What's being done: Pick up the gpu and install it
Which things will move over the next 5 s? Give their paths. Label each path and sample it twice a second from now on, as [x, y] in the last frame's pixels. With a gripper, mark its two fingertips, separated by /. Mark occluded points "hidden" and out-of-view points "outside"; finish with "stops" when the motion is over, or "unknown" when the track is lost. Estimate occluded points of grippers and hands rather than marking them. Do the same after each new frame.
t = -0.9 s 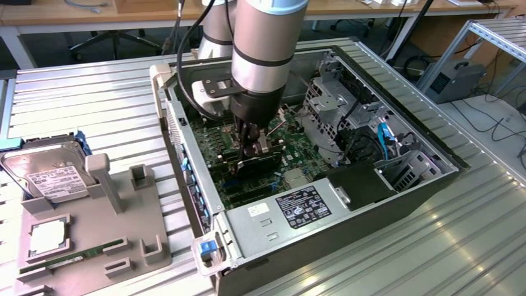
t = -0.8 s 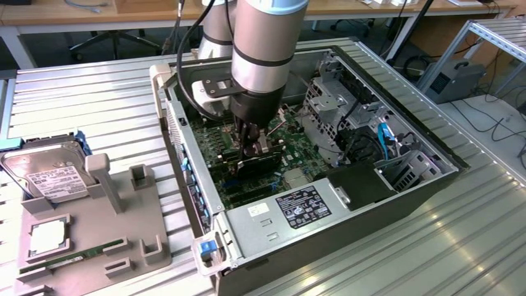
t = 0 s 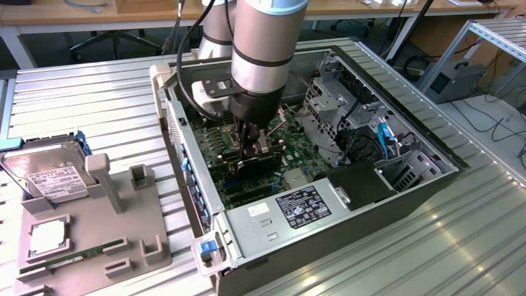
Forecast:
black robot gripper: [249, 157]/[247, 153] [248, 158]/[247, 153] [247, 158]/[246, 154] [247, 159]/[245, 154] [247, 159]/[245, 155] [247, 159]/[245, 155] [246, 157]/[245, 153] [246, 155]/[244, 151] [245, 153]/[243, 149] [247, 148]/[246, 144] [251, 140]/[250, 136]

